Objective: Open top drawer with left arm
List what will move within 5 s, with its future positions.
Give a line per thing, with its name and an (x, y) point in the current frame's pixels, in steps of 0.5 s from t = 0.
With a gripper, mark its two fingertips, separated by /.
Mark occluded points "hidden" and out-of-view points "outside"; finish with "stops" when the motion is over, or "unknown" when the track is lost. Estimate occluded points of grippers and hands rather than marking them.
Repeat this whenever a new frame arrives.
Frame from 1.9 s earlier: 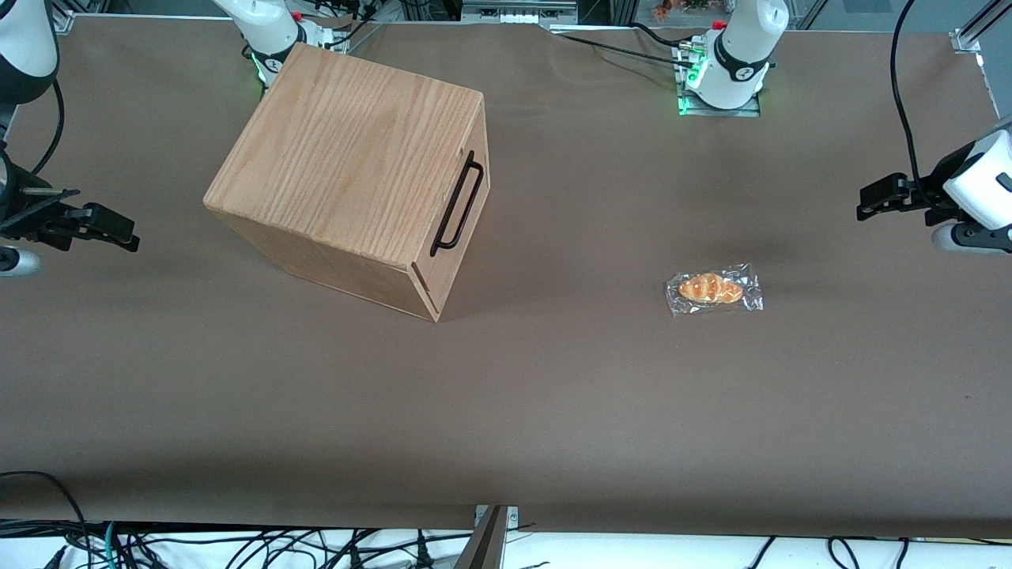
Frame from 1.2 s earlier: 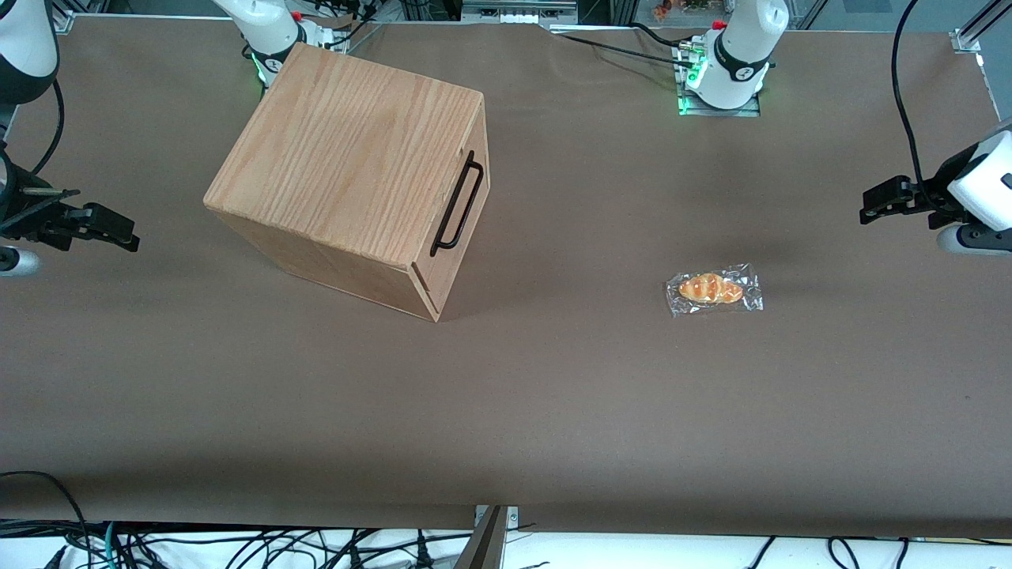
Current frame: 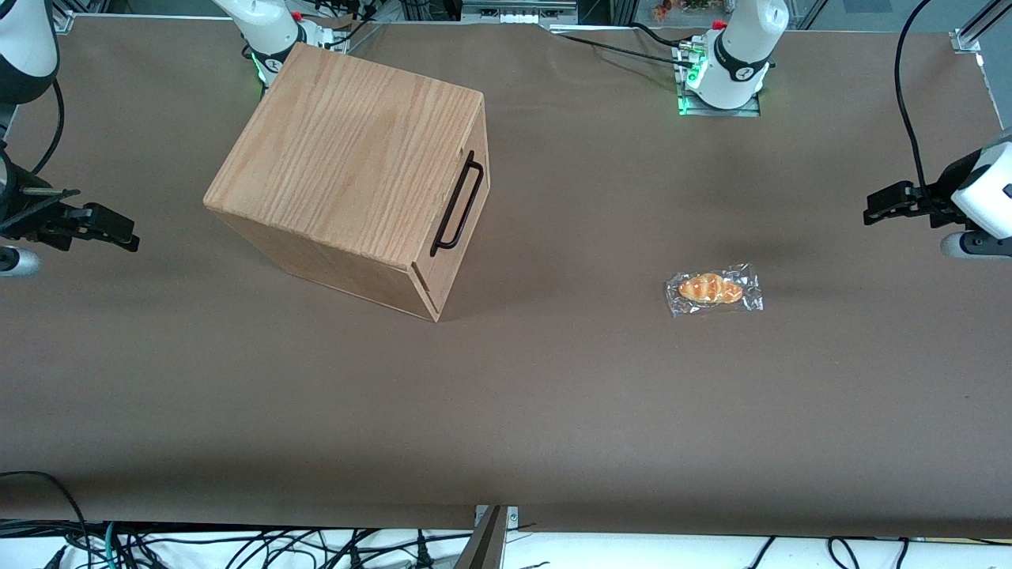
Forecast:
gripper: (869, 218)/(931, 220) (841, 217)/(899, 222) (774, 209)/(831, 216) (703, 192)/(760, 197) (634, 181)/(690, 184) (569, 178)/(623, 182) (527, 179)/(580, 183) (495, 184)/(547, 190) (474, 195)/(524, 201) (465, 202)/(513, 208) (458, 205)/(507, 211)

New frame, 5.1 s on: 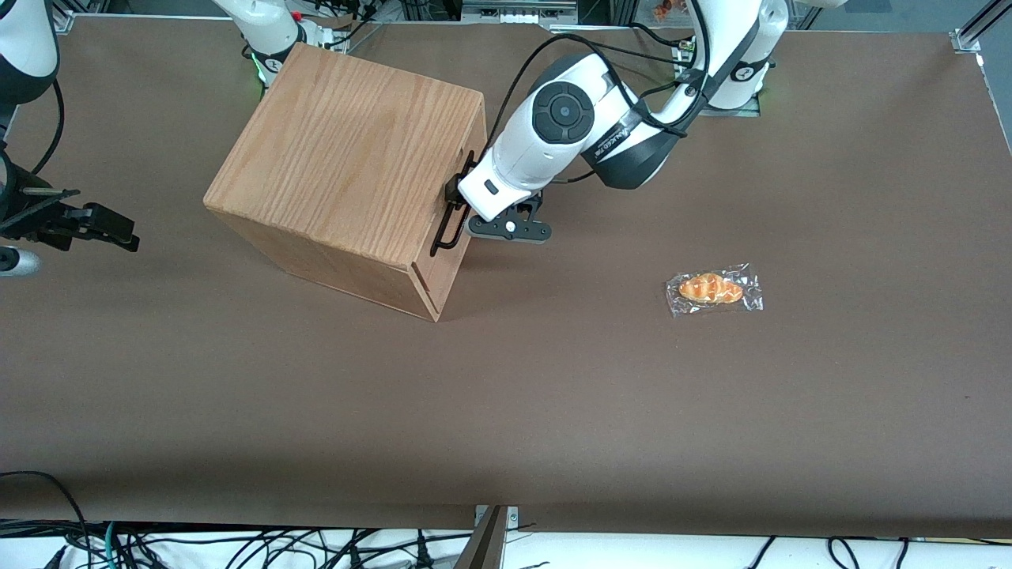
wooden top drawer with black handle: (370, 182) (370, 182) (370, 182) (375, 183) (379, 184) (385, 187) (397, 190) (412, 194) (423, 198) stops
gripper: (459, 205)/(507, 211) (459, 207)/(507, 213) (461, 209)/(508, 215) (463, 211)/(511, 218) (473, 212)/(521, 218) (481, 214)/(529, 220) (494, 219)/(542, 225) (508, 224)/(557, 230) (519, 227)/(568, 234) (530, 230)/(579, 238) (531, 229)/(579, 237)

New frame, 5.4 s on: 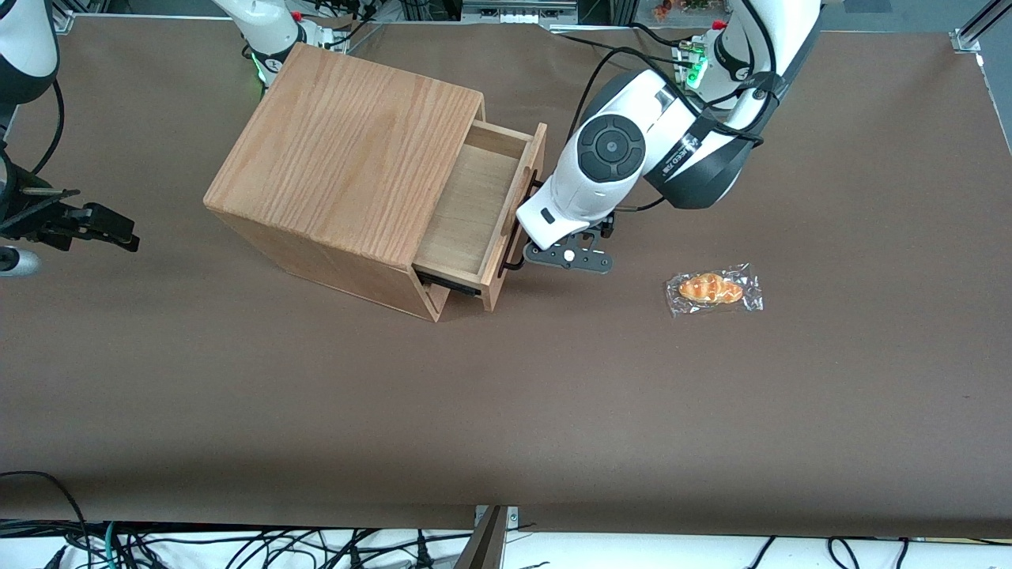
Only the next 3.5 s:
gripper: (533, 225)/(583, 233) (545, 214)/(597, 222) (616, 225)/(672, 226) (739, 244)/(800, 237) (825, 249)/(889, 243) (867, 253)/(934, 248) (851, 258)/(920, 253) (884, 253)/(954, 255)

